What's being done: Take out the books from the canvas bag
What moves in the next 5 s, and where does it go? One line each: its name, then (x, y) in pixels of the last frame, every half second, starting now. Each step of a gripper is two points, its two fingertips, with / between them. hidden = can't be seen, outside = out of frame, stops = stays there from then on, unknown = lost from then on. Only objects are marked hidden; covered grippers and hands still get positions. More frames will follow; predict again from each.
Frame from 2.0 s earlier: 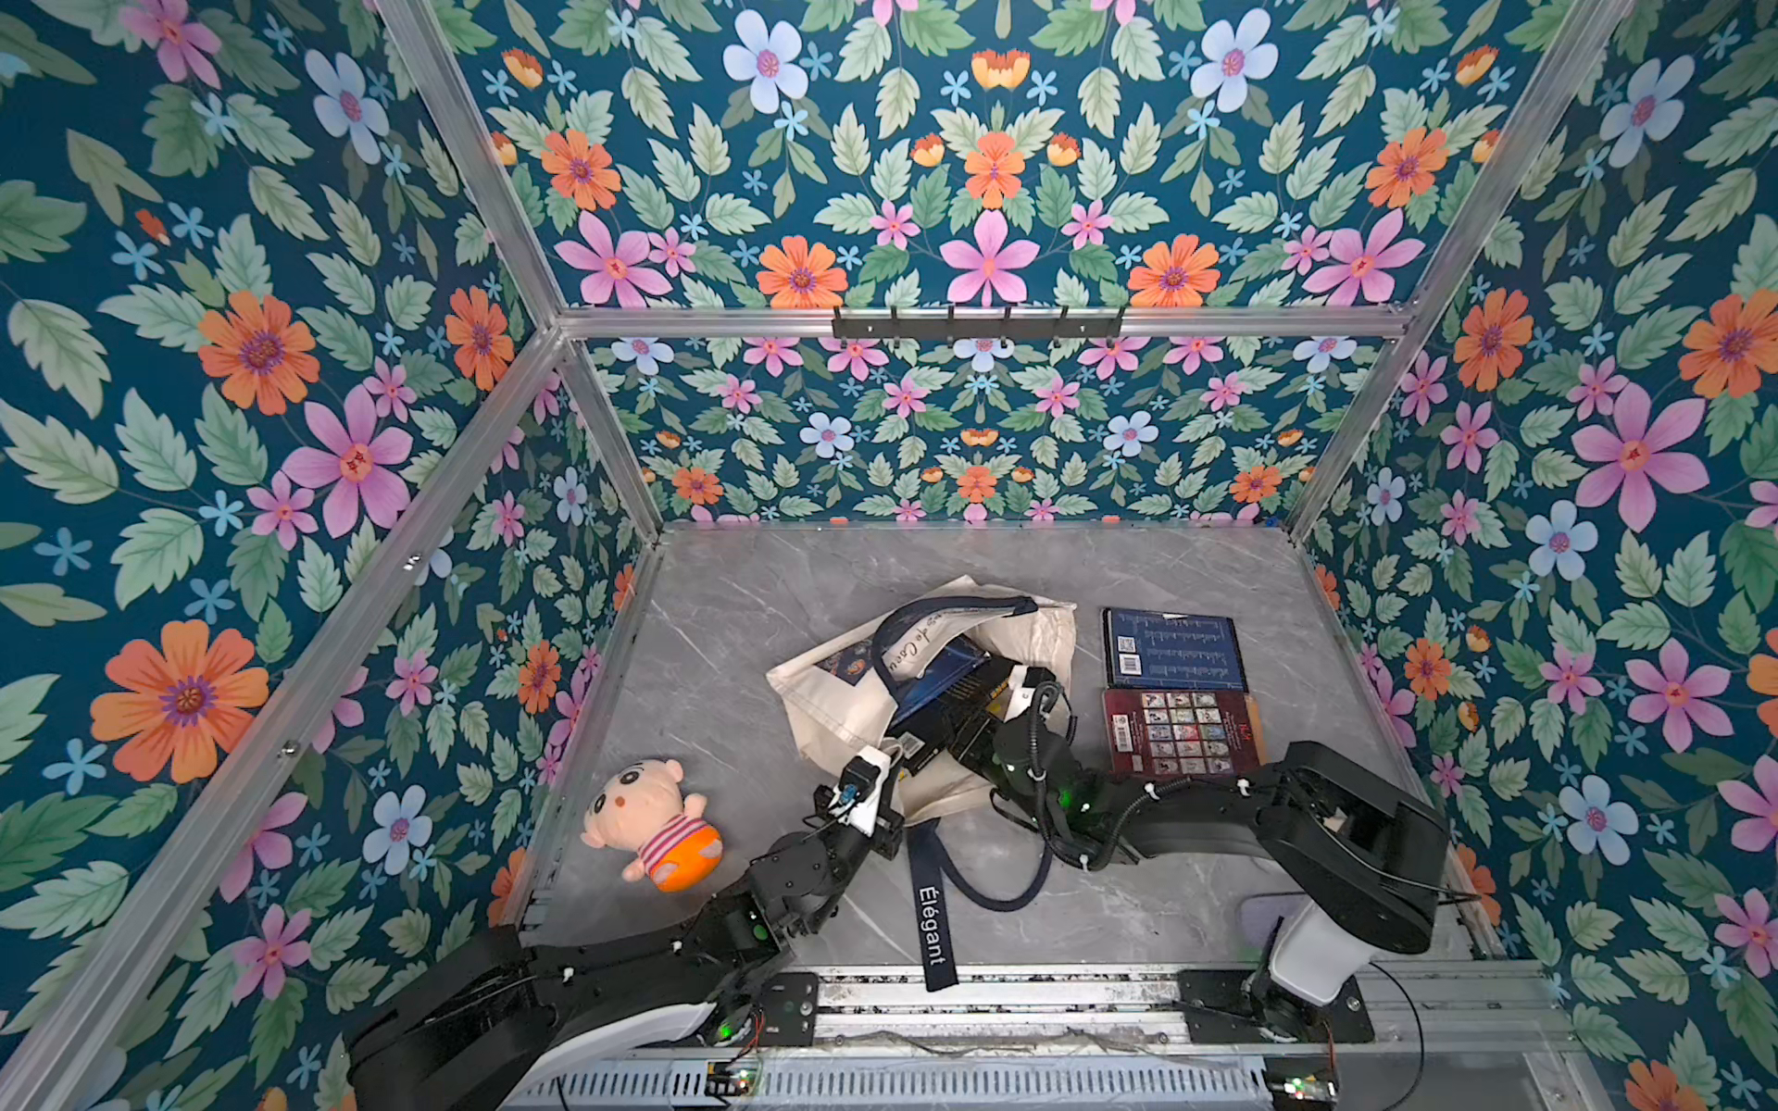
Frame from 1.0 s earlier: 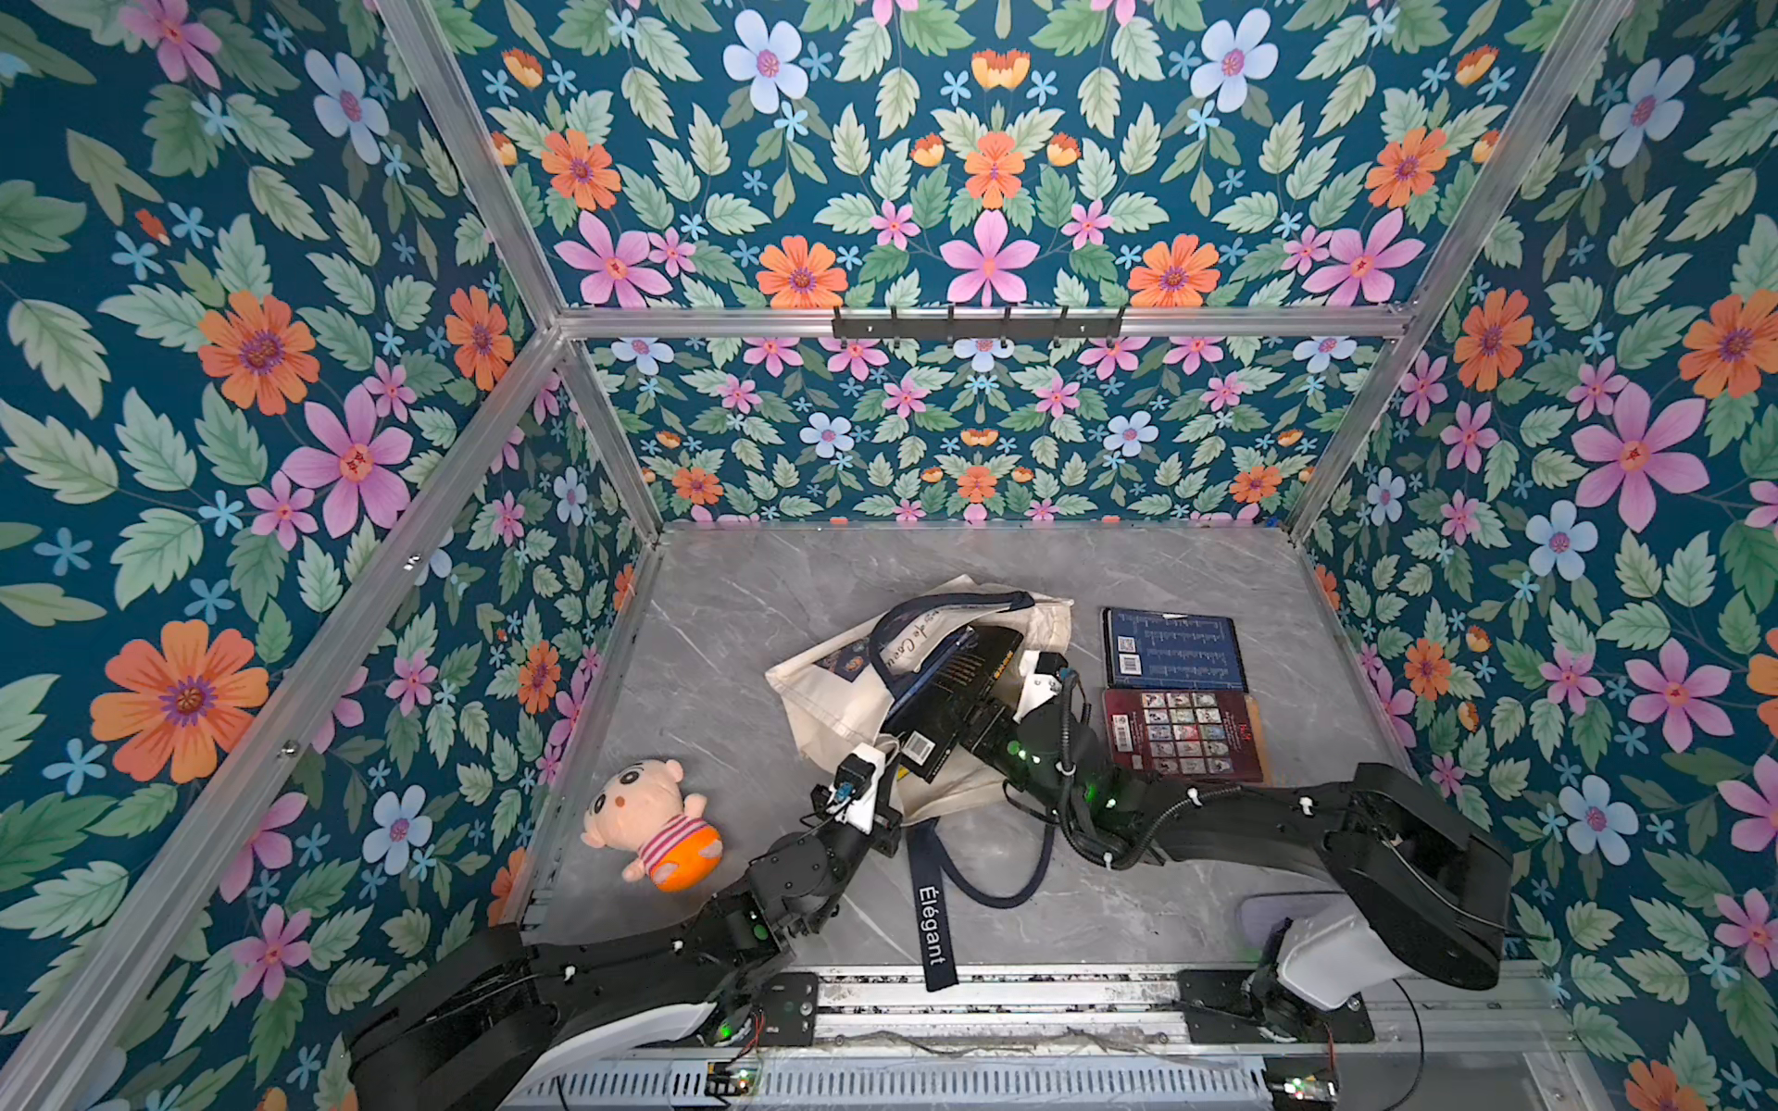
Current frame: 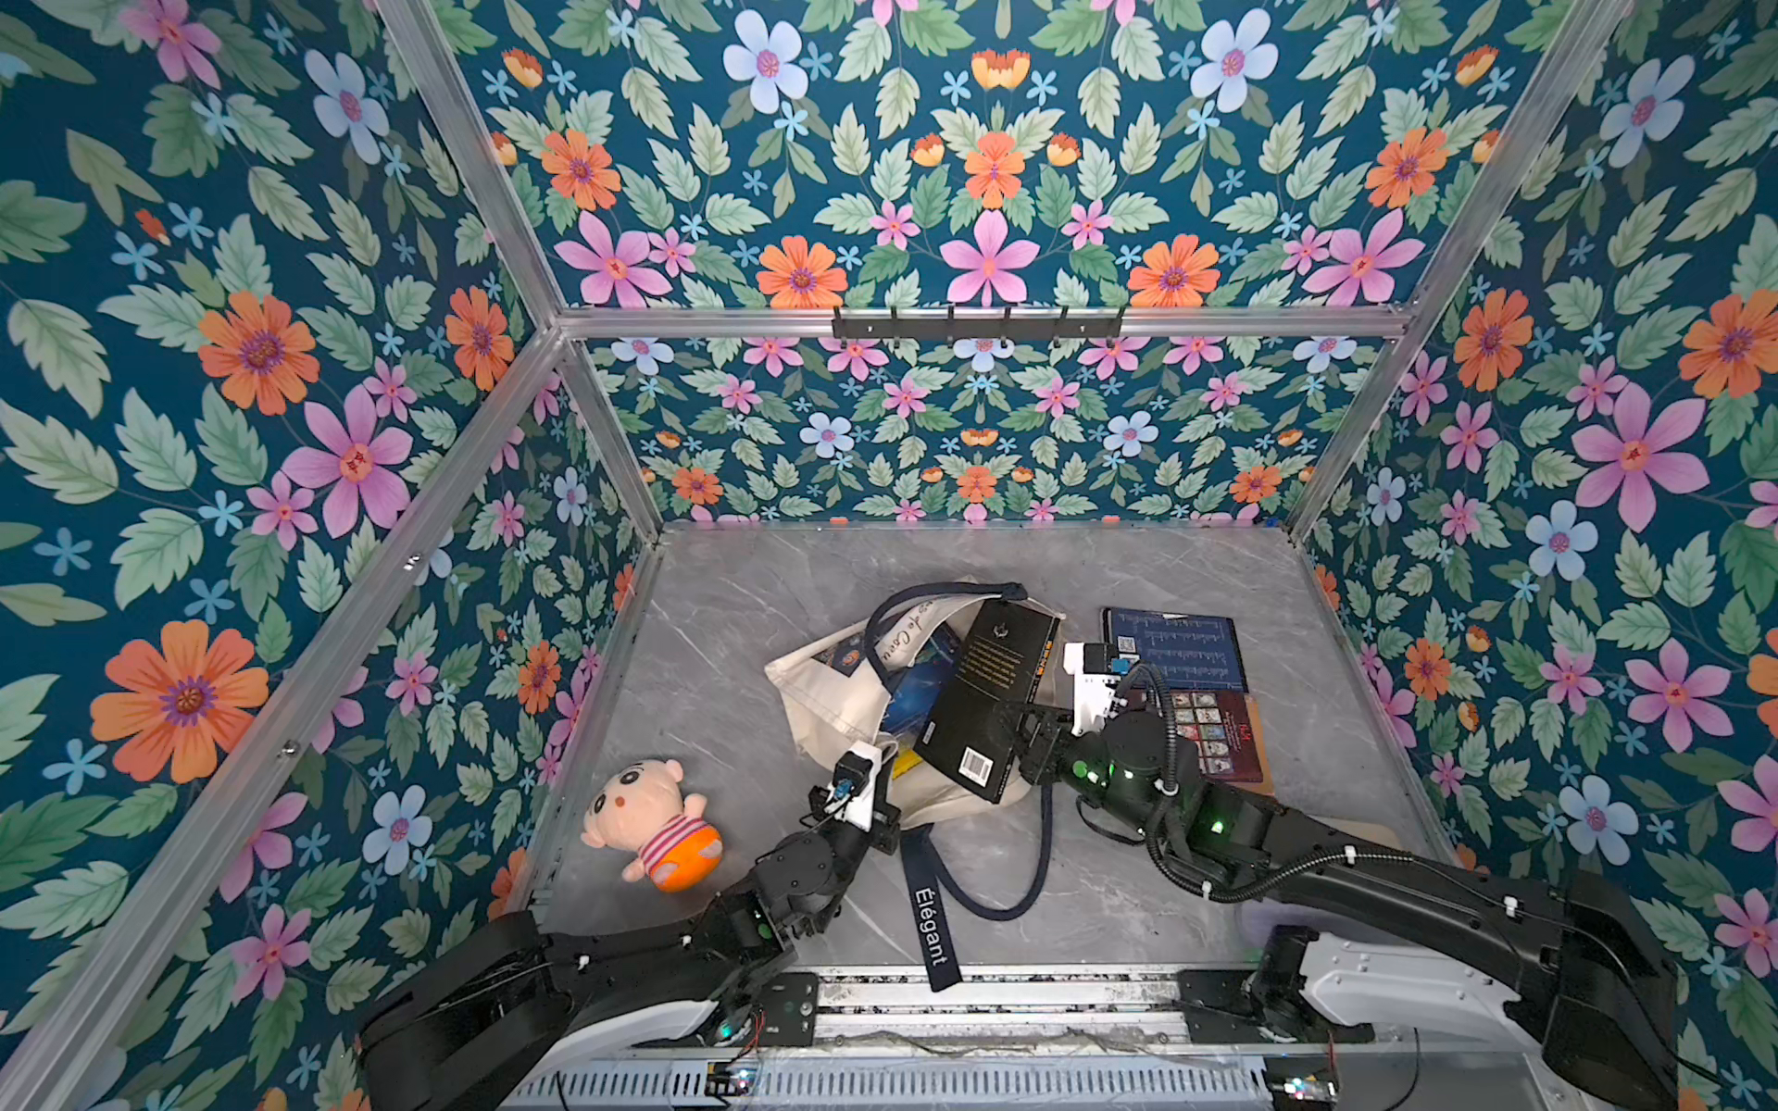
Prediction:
black book: (989, 700) (1034, 667) (1111, 644) (1188, 621) (1187, 603) (1180, 630) (1172, 650) stops
robot's right gripper: (996, 705)/(1001, 705) (1051, 692)/(1056, 691) (1176, 648)/(1181, 652) (1198, 630)/(1200, 636) (1180, 609)/(1182, 615) (1175, 650)/(1177, 657) (1171, 651)/(1172, 666) (1178, 635)/(1177, 674) stops

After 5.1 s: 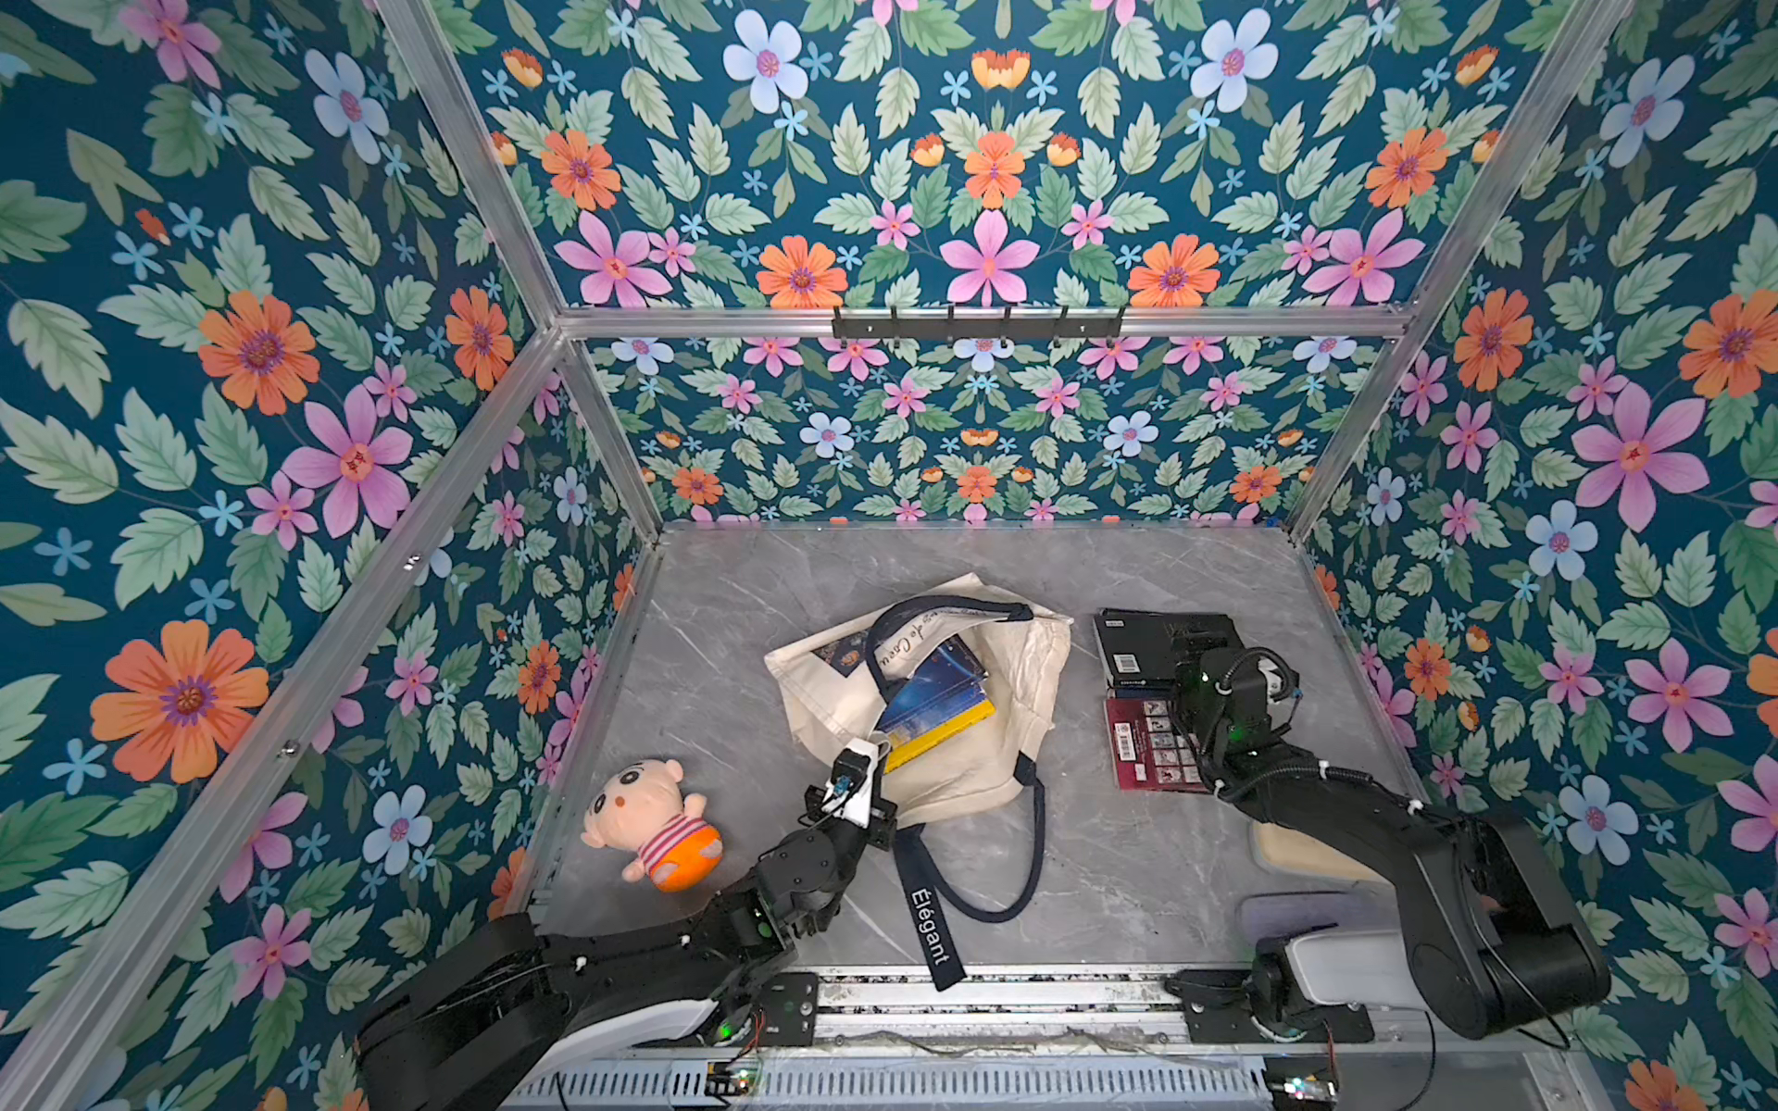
robot's right gripper: (1182, 626)/(1183, 685) (1187, 631)/(1194, 692) (1172, 647)/(1182, 709) (1158, 636)/(1170, 694) (1160, 615)/(1177, 672) (1053, 664)/(1094, 696) (958, 715)/(1000, 732) (904, 713)/(939, 729) (909, 692)/(929, 704) (900, 667)/(914, 675) (900, 672)/(906, 676)

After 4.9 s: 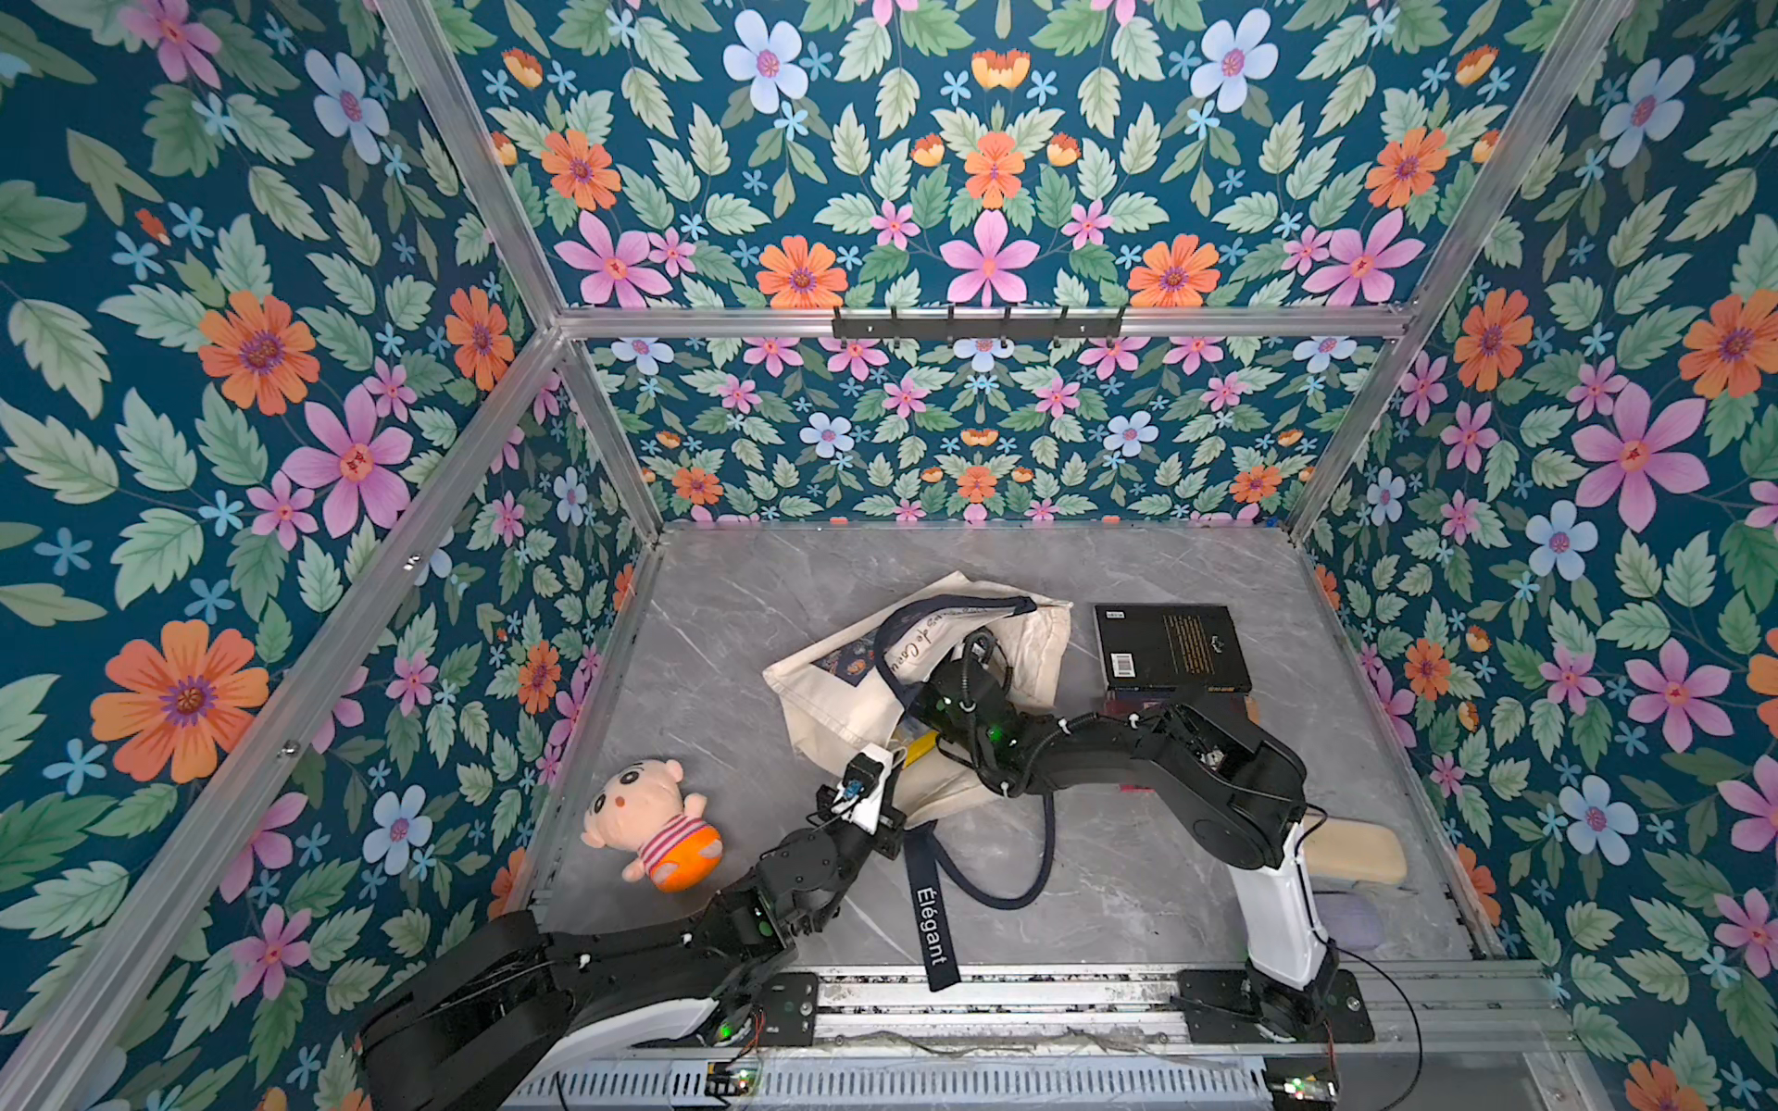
blue Little Prince book: (922, 680) (931, 683) (936, 692) (953, 686) (1034, 686) (1123, 693) (1190, 710) (1212, 732) (1209, 748) stops
robot's right gripper: (896, 670)/(908, 677) (921, 680)/(925, 682) (931, 681)/(934, 681) (956, 691)/(958, 690) (1037, 698)/(1040, 696) (1136, 709)/(1139, 709) (1192, 729)/(1195, 732) (1200, 739)/(1203, 744) (1209, 768)/(1211, 773) (1201, 756)/(1202, 761) (1192, 747)/(1196, 761)

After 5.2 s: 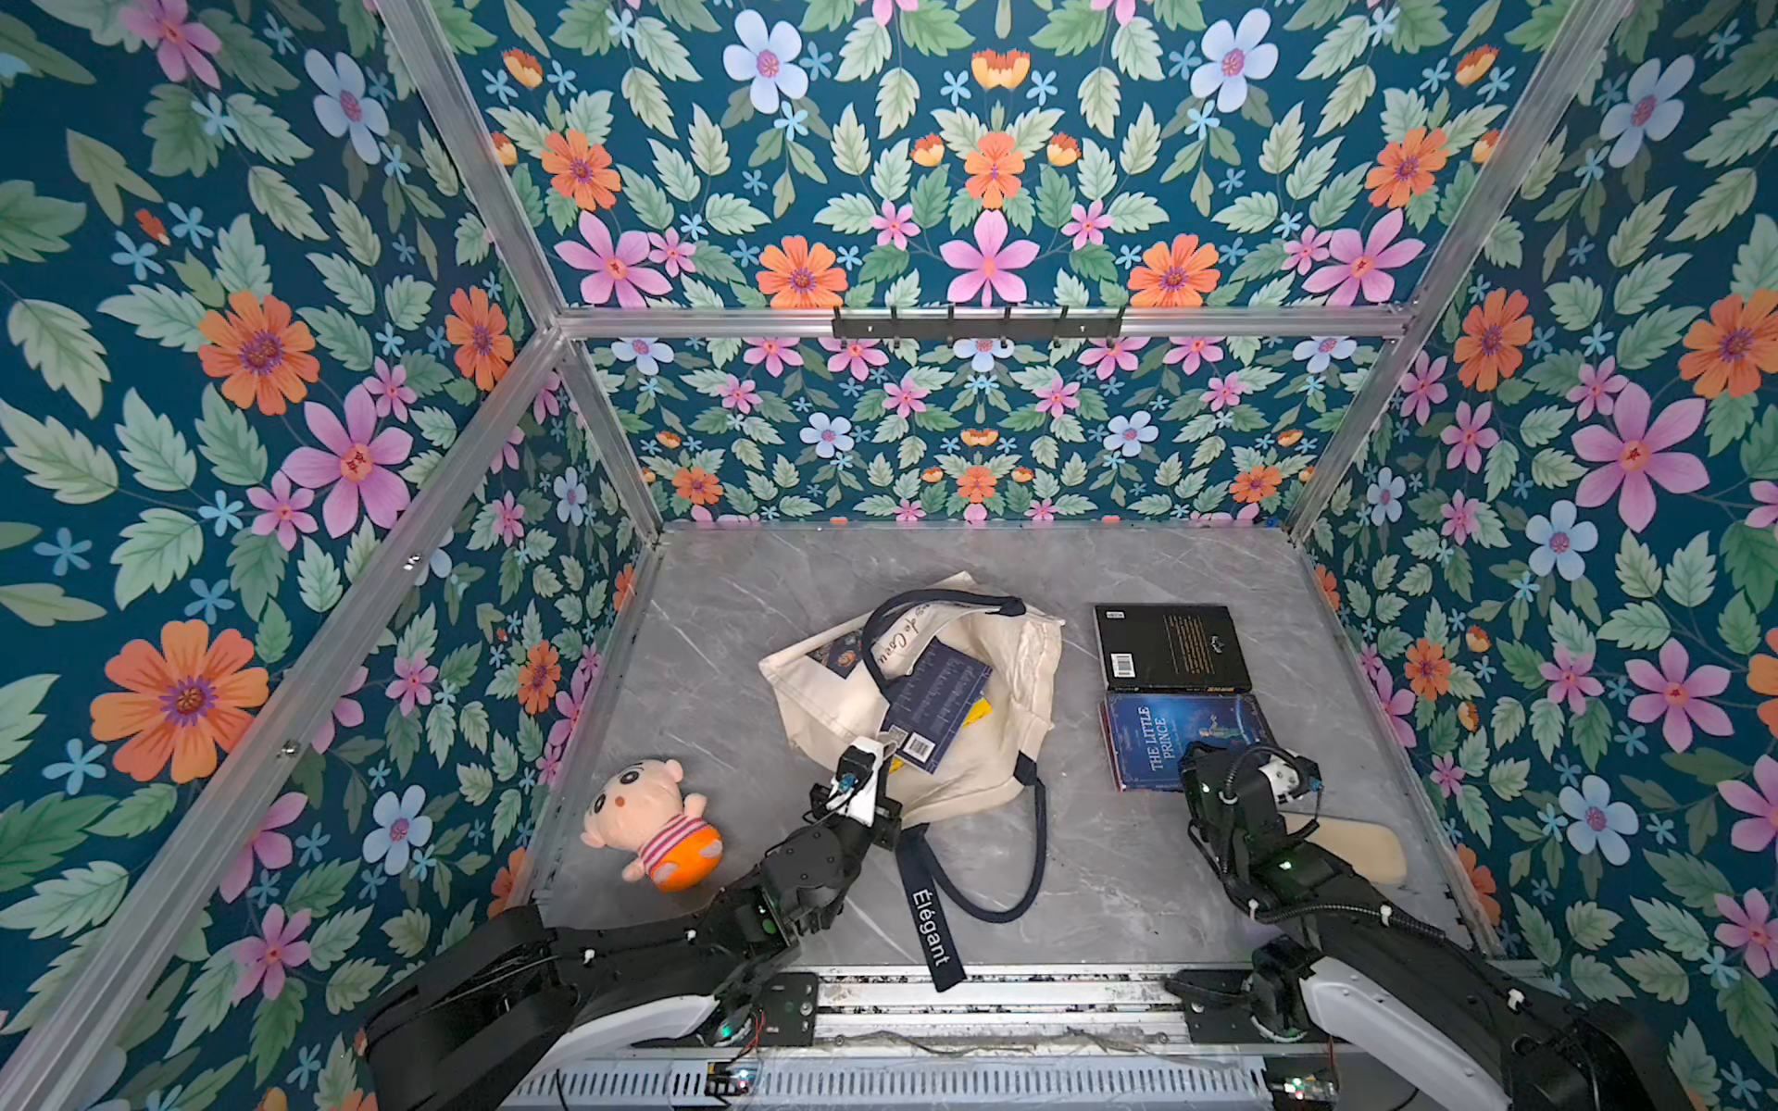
robot's right gripper: (1191, 746)/(1199, 773) (1189, 739)/(1208, 799) (1176, 730)/(1198, 790) (1173, 720)/(1199, 776) (1052, 701)/(1092, 731) (941, 720)/(977, 735) (930, 726)/(960, 743) (924, 713)/(940, 723) (906, 691)/(921, 700) (891, 670)/(903, 677) (899, 673)/(903, 675)

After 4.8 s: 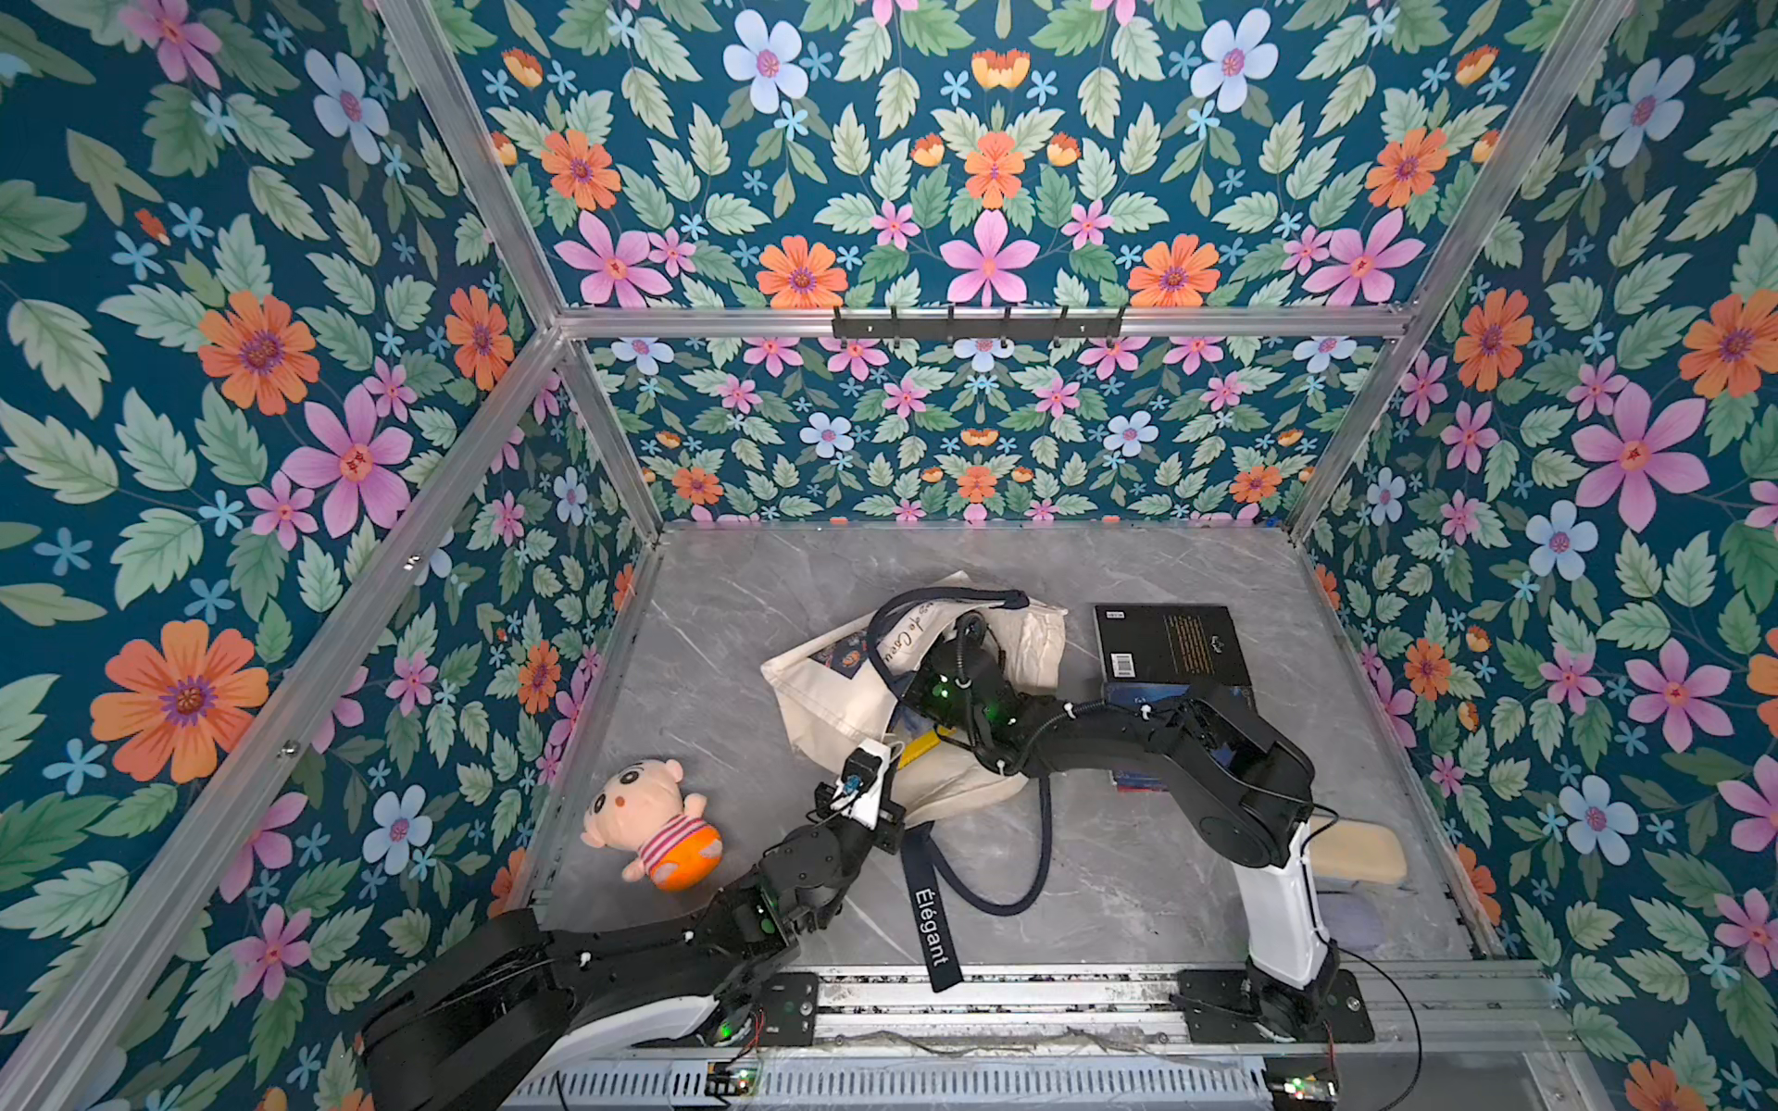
dark indigo book with QR code: (933, 678) (944, 700) (1030, 683) (1156, 669) (1186, 663) (1182, 658) (1167, 650) stops
robot's right gripper: (891, 667)/(894, 669) (926, 686)/(929, 688) (995, 686)/(998, 687) (1150, 668)/(1153, 671) (1194, 669)/(1196, 673) (1194, 645)/(1196, 649) (1174, 643)/(1175, 648) (1171, 636)/(1174, 662) (1166, 640)/(1170, 669) (1171, 639)/(1175, 669) (1180, 646)/(1186, 688)

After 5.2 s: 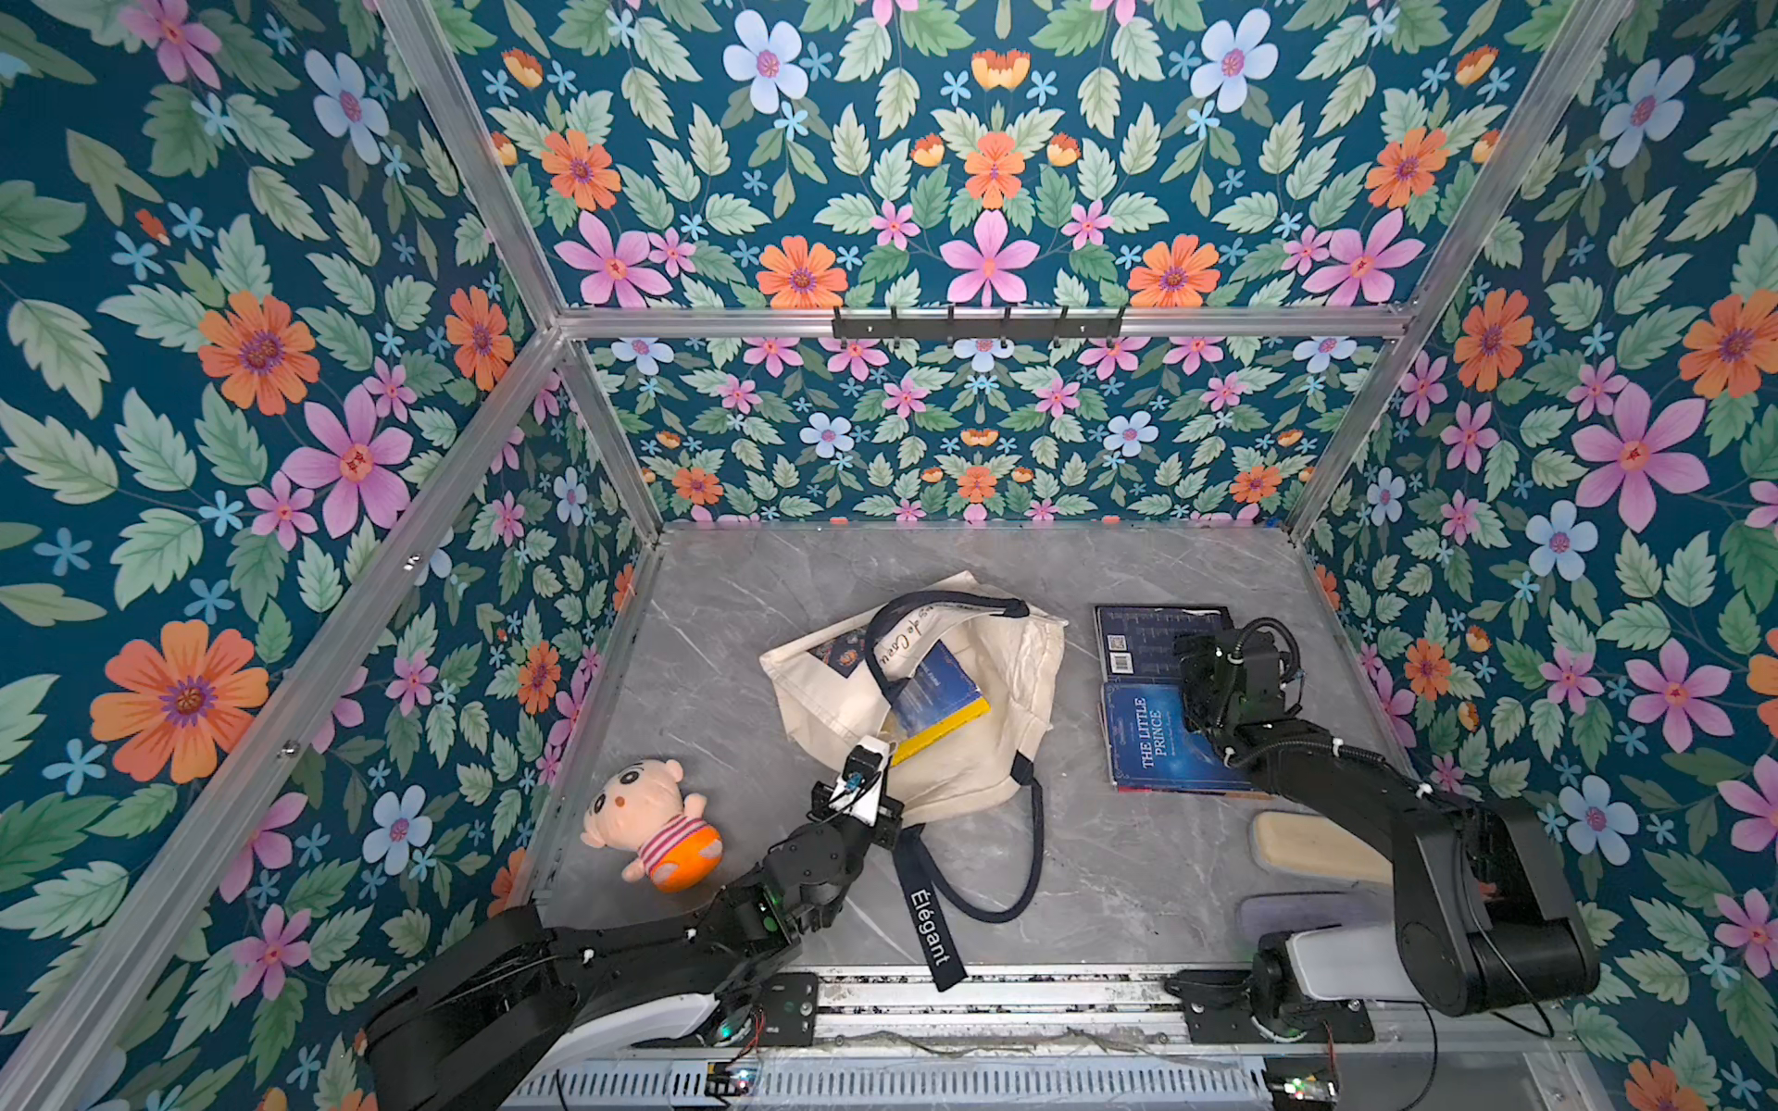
robot's left gripper: (890, 749)/(892, 749) (896, 752)/(898, 753) (902, 758)/(904, 760) (914, 766)/(915, 767) (921, 770)/(922, 771) (921, 771)/(922, 773) (924, 771)/(925, 773) (923, 770)/(924, 771) (926, 775)/(928, 776) (924, 775)/(925, 776) (914, 763)/(916, 764)
robot's right gripper: (1178, 634)/(1187, 685) (1124, 637)/(1144, 686) (1030, 723)/(1077, 740) (993, 741)/(1044, 761) (944, 728)/(982, 748) (924, 731)/(955, 749) (923, 708)/(940, 719) (921, 695)/(938, 706) (909, 666)/(921, 675) (921, 687)/(924, 691) (956, 697)/(958, 700)

